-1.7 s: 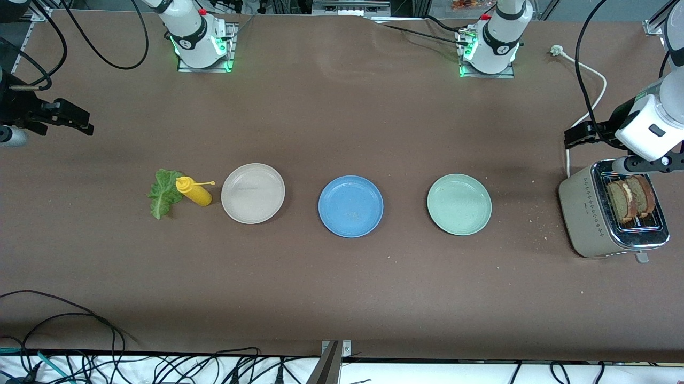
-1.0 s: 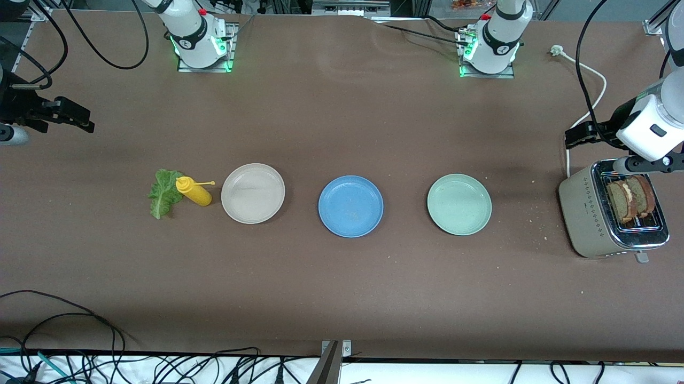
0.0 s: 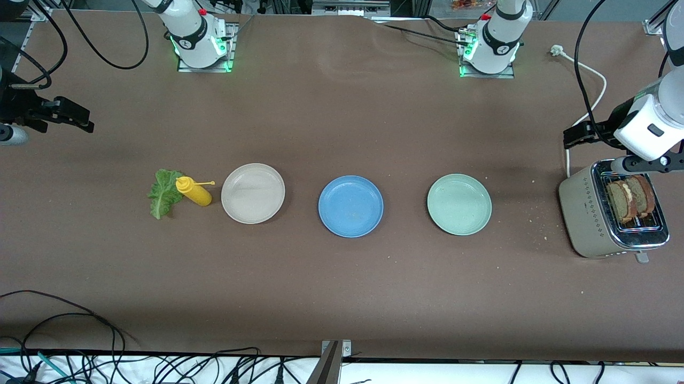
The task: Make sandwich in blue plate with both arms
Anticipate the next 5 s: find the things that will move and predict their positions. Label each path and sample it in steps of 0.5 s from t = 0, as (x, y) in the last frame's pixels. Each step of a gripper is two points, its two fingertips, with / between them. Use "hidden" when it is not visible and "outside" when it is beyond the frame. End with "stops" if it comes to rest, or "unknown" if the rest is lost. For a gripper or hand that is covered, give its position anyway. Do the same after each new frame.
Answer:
robot's left gripper: (567, 144)/(609, 142) (565, 144)/(608, 142) (565, 142)/(608, 140) (564, 142)/(607, 140) (564, 141)/(607, 140) (564, 141)/(607, 139) (567, 140)/(610, 138) (589, 142)/(631, 136) (592, 142)/(634, 136) (591, 142)/(633, 136) (605, 143)/(646, 136)

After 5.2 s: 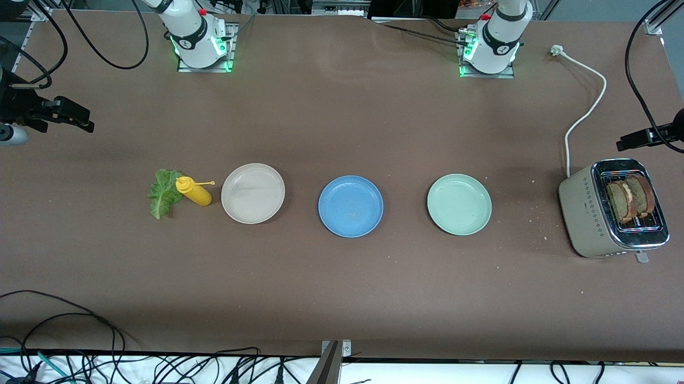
robot's left gripper: (619, 146)/(661, 139) (617, 161)/(658, 154) (614, 178)/(651, 170) (606, 185)/(641, 179) (605, 191)/(637, 186) (603, 193)/(633, 189) (604, 194)/(634, 190) (611, 193)/(624, 192) (616, 193)/(621, 192) (618, 194)/(622, 193) (636, 185)/(640, 184)

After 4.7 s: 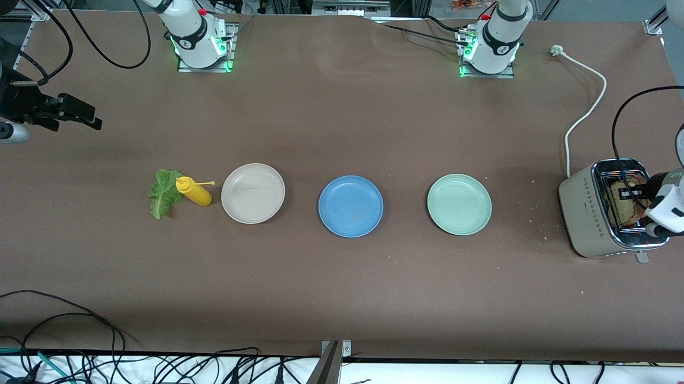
slice of brown bread: (625, 202) (634, 192) (642, 182) (599, 185) (547, 190) (499, 202) (458, 215) (424, 222) (376, 213) (361, 207) (347, 202)
robot's left gripper: (625, 192)/(629, 192) (644, 178)/(648, 178) (652, 162)/(656, 162) (619, 162)/(623, 162) (550, 173)/(554, 172) (497, 188)/(500, 187) (451, 204)/(453, 202) (423, 211)/(425, 209) (373, 199)/(375, 197) (351, 190)/(353, 188) (344, 187)/(346, 185)

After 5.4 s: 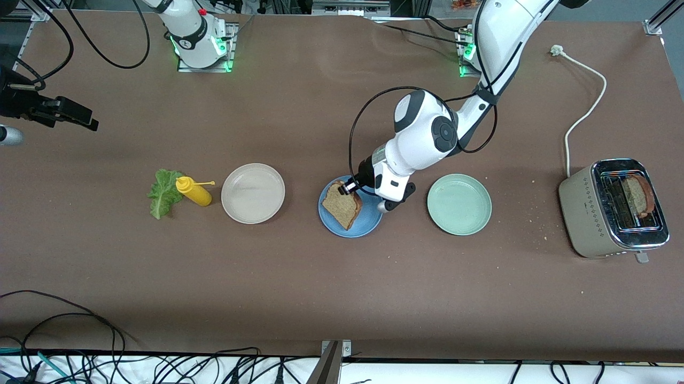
robot's left gripper: (339, 191)/(341, 189) (339, 192)/(341, 190) (339, 192)/(341, 190) (340, 193)/(342, 191) (340, 194)/(343, 192) (336, 197)/(350, 187) (339, 194)/(359, 180) (343, 186)/(365, 172) (354, 186)/(377, 172) (387, 189)/(412, 175) (437, 187)/(466, 171)
robot's right gripper: (55, 123)/(95, 127) (58, 119)/(98, 121) (60, 122)/(99, 125) (71, 142)/(110, 145) (68, 143)/(108, 146) (67, 143)/(107, 145) (67, 143)/(107, 145) (66, 143)/(106, 145) (65, 143)/(105, 145) (63, 144)/(104, 145) (52, 153)/(93, 151)

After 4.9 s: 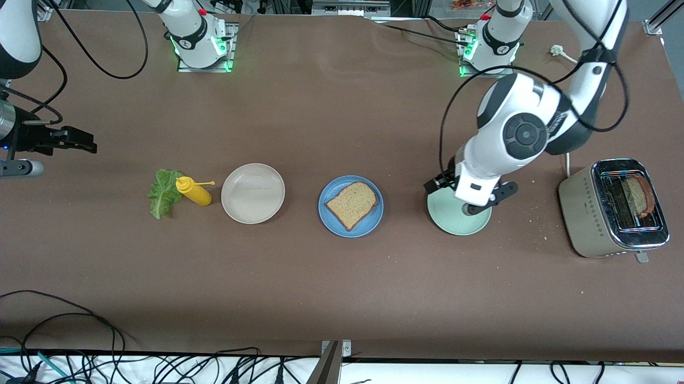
green lettuce leaf: (166, 192) (166, 192) (166, 192) (166, 192) (166, 192) (166, 192) (150, 193) (136, 194) (164, 181) (192, 167) (235, 172)
robot's left gripper: (429, 187)/(458, 172) (486, 178)/(519, 164) (527, 169)/(563, 158) (547, 166)/(584, 157) stops
robot's right gripper: (53, 151)/(94, 149) (62, 172)/(99, 166) (96, 180)/(128, 174) (118, 193)/(147, 187) (139, 191)/(165, 186) (154, 192)/(166, 190) (157, 193)/(159, 193) (123, 190)/(126, 189) (106, 175)/(109, 174) (159, 161)/(163, 160) (227, 161)/(230, 161)

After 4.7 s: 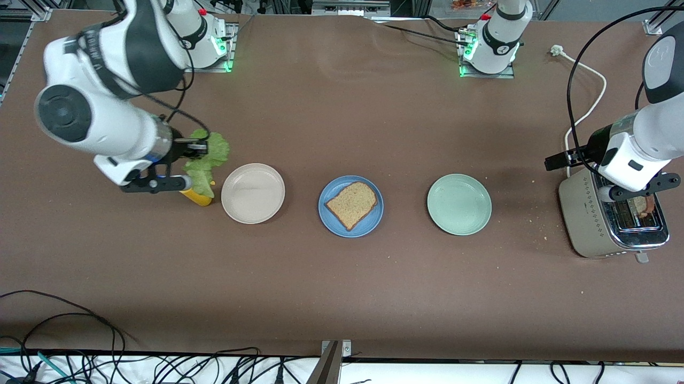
green lettuce leaf: (205, 161) (263, 182) (301, 192) (328, 196) (352, 199) stops
robot's right gripper: (192, 155)/(196, 155) (258, 172)/(261, 173) (304, 192)/(308, 192) (341, 194)/(344, 194) (350, 191)/(354, 192) (342, 192)/(361, 196) (327, 196)/(356, 203) (259, 195)/(294, 199) (165, 185)/(205, 180) (132, 179)/(170, 170) (112, 177)/(144, 163)

